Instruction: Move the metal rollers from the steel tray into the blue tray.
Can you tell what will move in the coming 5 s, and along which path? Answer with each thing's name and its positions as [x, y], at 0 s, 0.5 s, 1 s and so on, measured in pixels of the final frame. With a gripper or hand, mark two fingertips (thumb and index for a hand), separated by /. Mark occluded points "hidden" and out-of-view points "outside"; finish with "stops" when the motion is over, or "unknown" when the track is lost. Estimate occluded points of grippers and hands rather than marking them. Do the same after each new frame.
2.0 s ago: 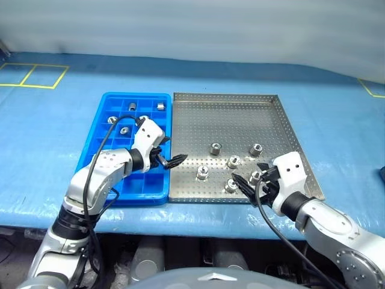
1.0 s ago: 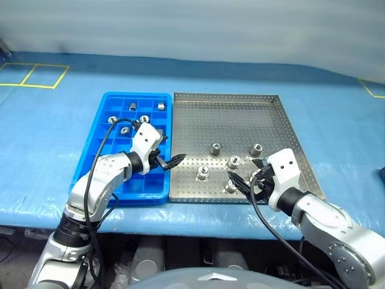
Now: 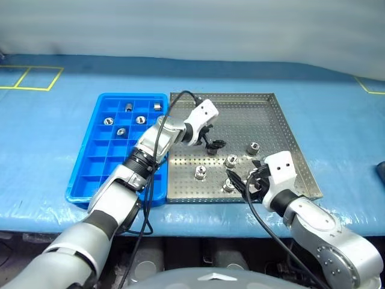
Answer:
metal roller: [212, 149] [210, 149] [208, 149] [192, 109] [141, 109] hidden hidden [110, 144] [105, 147] [102, 148] [102, 148]
metal roller: [200, 172] [199, 172] [197, 172] [198, 172] [205, 173] [206, 173] [206, 173] [206, 173] [202, 172] [199, 168] [194, 149]
left gripper: [214, 126]/[226, 143] [212, 134]/[222, 147] [211, 142]/[217, 151] [194, 102]/[205, 106] [138, 104]/[152, 104] [108, 129]/[124, 130] [94, 134]/[126, 133] [158, 124]/[186, 132] [203, 152]/[210, 175] [203, 160]/[207, 179] [194, 141]/[203, 155]
right gripper: [226, 170]/[251, 161] [227, 169]/[253, 161] [228, 169]/[255, 161] [223, 158]/[250, 149] [207, 157]/[231, 144] [203, 161]/[226, 146] [206, 161]/[229, 148] [210, 166]/[234, 154] [215, 177]/[240, 164] [214, 176]/[239, 164] [208, 171]/[232, 157]

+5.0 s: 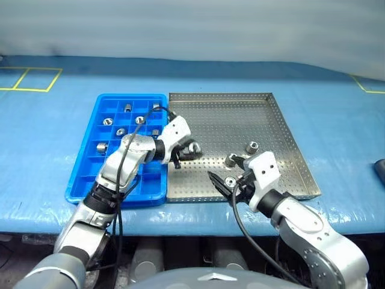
metal roller: [102, 148] hidden [131, 135] [139, 134] [146, 131] [141, 132] [122, 140] [99, 149] [96, 150] stops
metal roller: [194, 149] [129, 128] [123, 151] [113, 157] [119, 156] [125, 163] hidden [91, 187] [88, 189] stops
metal roller: [231, 160] [243, 164] [256, 169] [265, 174] [270, 178] [266, 176] [249, 169] [230, 161] [229, 155] [226, 143] [223, 143]
metal roller: [230, 183] [237, 190] hidden hidden hidden hidden hidden [229, 184] [226, 183] stops
metal roller: [252, 148] [264, 154] [279, 161] [289, 167] [295, 172] [291, 169] [272, 159] [251, 148] hidden hidden hidden
metal roller: hidden hidden hidden hidden [291, 199] [288, 197] [271, 187] [251, 176] [249, 175] stops
left gripper: [194, 141]/[203, 155] [123, 123]/[139, 125] [116, 146]/[133, 149] [107, 152]/[122, 155] [112, 151]/[128, 154] [112, 149]/[138, 153] [152, 136]/[175, 147] [204, 122]/[219, 140] [211, 136]/[223, 154] [217, 143]/[227, 162] [220, 133]/[231, 154]
right gripper: [208, 171]/[232, 157] [182, 167]/[200, 148] [174, 173]/[189, 151] [173, 178]/[188, 155] [170, 181]/[185, 157] [175, 179]/[192, 157] [195, 176]/[216, 159] [218, 175]/[244, 163] [220, 176]/[248, 165] [221, 176]/[250, 166] [219, 175]/[247, 164]
hand on the right: outside outside outside outside outside outside outside [369, 184]/[359, 181] [283, 167]/[272, 160] [243, 157]/[235, 145] [313, 195]/[306, 185]

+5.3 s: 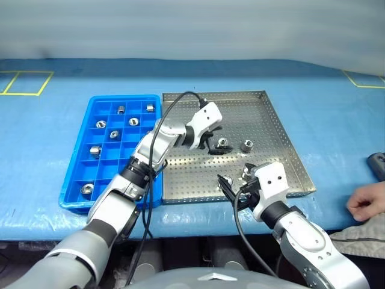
metal roller: [95, 151] [95, 151] [95, 151] [96, 151] [97, 150] hidden [122, 139] hidden hidden hidden hidden
metal roller: [222, 144] [221, 144] [221, 144] [206, 122] [174, 110] [137, 134] [131, 147] [131, 155] [125, 161] [113, 168] [100, 175]
metal roller: [226, 182] [226, 182] [226, 182] [226, 182] [226, 182] hidden hidden hidden [235, 186] [228, 184] [219, 181]
metal roller: [247, 146] [246, 146] [246, 146] [247, 146] [252, 148] [264, 154] [269, 156] [271, 157] [263, 153] [250, 149] [238, 144]
metal roller: [247, 174] [247, 174] hidden hidden hidden [263, 181] [268, 184] [269, 185] hidden hidden hidden
left gripper: [222, 128]/[233, 149] [227, 128]/[238, 143] [224, 137]/[229, 148] [205, 117]/[212, 127] [170, 105]/[183, 115] [131, 129]/[146, 137] [125, 144]/[140, 150] [124, 146]/[147, 151] [167, 119]/[188, 135] [194, 120]/[210, 135] [214, 128]/[225, 141]
right gripper: [217, 174]/[245, 163] [214, 174]/[241, 163] [211, 175]/[237, 164] [207, 175]/[232, 163] [197, 174]/[220, 159] [180, 175]/[199, 155] [177, 183]/[194, 161] [178, 186]/[194, 164] [200, 183]/[221, 165] [214, 180]/[240, 168] [226, 177]/[255, 171]

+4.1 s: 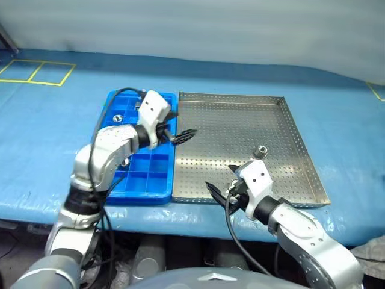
metal roller: hidden hidden [78, 161] [74, 164] [68, 169] [74, 165] [80, 161] [79, 162] [77, 163] [81, 160] [103, 148]
metal roller: hidden hidden [72, 203] [69, 205] [64, 210] [69, 206] [74, 202] [73, 203] [72, 204] [75, 200] hidden
metal roller: [123, 163] [110, 170] [97, 177] [90, 181] [84, 186] [89, 182] [93, 179] [93, 179] [92, 180] [96, 178] hidden
metal roller: [235, 186] [226, 183] [217, 181] [211, 179] [207, 178] [211, 179] [214, 180] [214, 180] [212, 181] [208, 125] [156, 118]
metal roller: [260, 152] [248, 148] [235, 143] [230, 140] [223, 138] [227, 139] [233, 141] [233, 140] [230, 140] [235, 141] [254, 148]
metal roller: hidden hidden [235, 168] [232, 167] [227, 165] [232, 167] [236, 168] [236, 168] [234, 168] [238, 169] [256, 176]
left gripper: [178, 113]/[197, 131] [198, 121]/[213, 136] [218, 129]/[228, 142] [222, 131]/[232, 143] [212, 125]/[222, 144] [206, 141]/[213, 165] [209, 158]/[209, 185] [217, 164]/[214, 190] [217, 173]/[215, 190] [205, 117]/[217, 131] [151, 113]/[167, 118]
right gripper: [205, 182]/[228, 166] [217, 179]/[243, 168] [228, 177]/[258, 171] [232, 175]/[264, 172] [228, 176]/[258, 172] [222, 175]/[251, 170] [224, 183]/[254, 177] [226, 184]/[256, 179] [226, 182]/[255, 177] [214, 171]/[242, 161] [192, 167]/[215, 150]

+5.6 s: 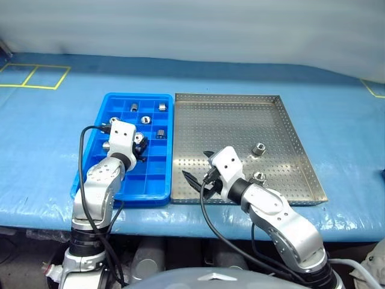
metal roller: [108, 146] [108, 146] [108, 146] [96, 152] [95, 152] [96, 152] [97, 152] [102, 149] [117, 142] [131, 137] [145, 132]
metal roller: hidden hidden [97, 183] [88, 190] [87, 191] [88, 190] [88, 190] [93, 187] [102, 181] hidden [133, 163]
metal roller: hidden hidden hidden [108, 170] [107, 170] [108, 170] [109, 170] [113, 167] [127, 160] [139, 156] [152, 152]
metal roller: [138, 138] [141, 147] hidden [128, 155] [127, 155] [128, 155] [129, 155] [133, 153] hidden [160, 145] [172, 143]
metal roller: [259, 149] [259, 150] [259, 150] hidden [248, 144] [248, 144] [244, 139] [220, 123] [190, 131] [181, 145] [190, 159]
metal roller: [258, 179] [259, 179] hidden [248, 176] hidden hidden hidden hidden hidden [281, 194] [293, 203]
left gripper: [132, 135]/[147, 138] [128, 141]/[155, 146] [161, 128]/[188, 139] [213, 154]/[228, 179] [218, 167]/[232, 194] [216, 168]/[231, 196] [211, 162]/[228, 188] [192, 151]/[212, 169] [163, 153]/[185, 170] [150, 161]/[173, 177] [152, 162]/[175, 180]
right gripper: [182, 170]/[203, 152] [182, 172]/[203, 154] [206, 164]/[231, 152] [241, 143]/[274, 142] [240, 138]/[269, 140] [238, 138]/[260, 138] [235, 134]/[250, 133] [211, 119]/[224, 116] [181, 129]/[193, 124] [170, 143]/[184, 136] [174, 154]/[193, 146]

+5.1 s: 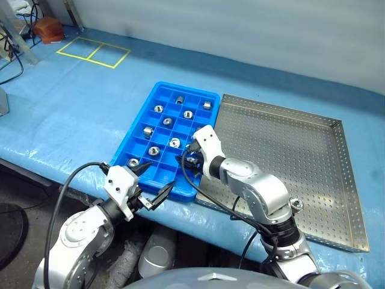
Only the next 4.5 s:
metal roller: [148, 131] [131, 138] [109, 147] [87, 156] [90, 155] [97, 151] [108, 146] [129, 138] [162, 129] [178, 127]
metal roller: [133, 163] [118, 172] [99, 184] [80, 196] [82, 194] [88, 189] [98, 183] [117, 171] [145, 159] [159, 155]
metal roller: [154, 151] [139, 158] [120, 166] [100, 174] [103, 173] [109, 169] [118, 165] [137, 157] [166, 149] [180, 147]
metal roller: [174, 143] [159, 147] [140, 152] [121, 158] [123, 157] [129, 154] [138, 151] [152, 147] hidden [203, 143]
metal roller: [191, 161] [178, 165] [161, 167] [143, 170] [145, 169] [150, 167] hidden [169, 163] hidden hidden
metal roller: [295, 205] [281, 196] [262, 183] [244, 171] [245, 171] [244, 170] [223, 144] [189, 140] [173, 153] [184, 165]
left gripper: [153, 162]/[175, 181] [174, 157]/[193, 180] [195, 159]/[211, 185] [216, 160]/[229, 189] [213, 166]/[227, 194] [206, 166]/[222, 193] [180, 157]/[202, 177] [147, 162]/[173, 179] [133, 171]/[160, 186] [139, 168]/[166, 184]
right gripper: [175, 157]/[195, 148] [195, 158]/[217, 149] [217, 161]/[241, 155] [238, 164]/[266, 161] [232, 166]/[255, 161] [235, 167]/[249, 164] [213, 143]/[227, 138] [179, 141]/[192, 134] [165, 156]/[177, 147] [176, 168]/[188, 158]

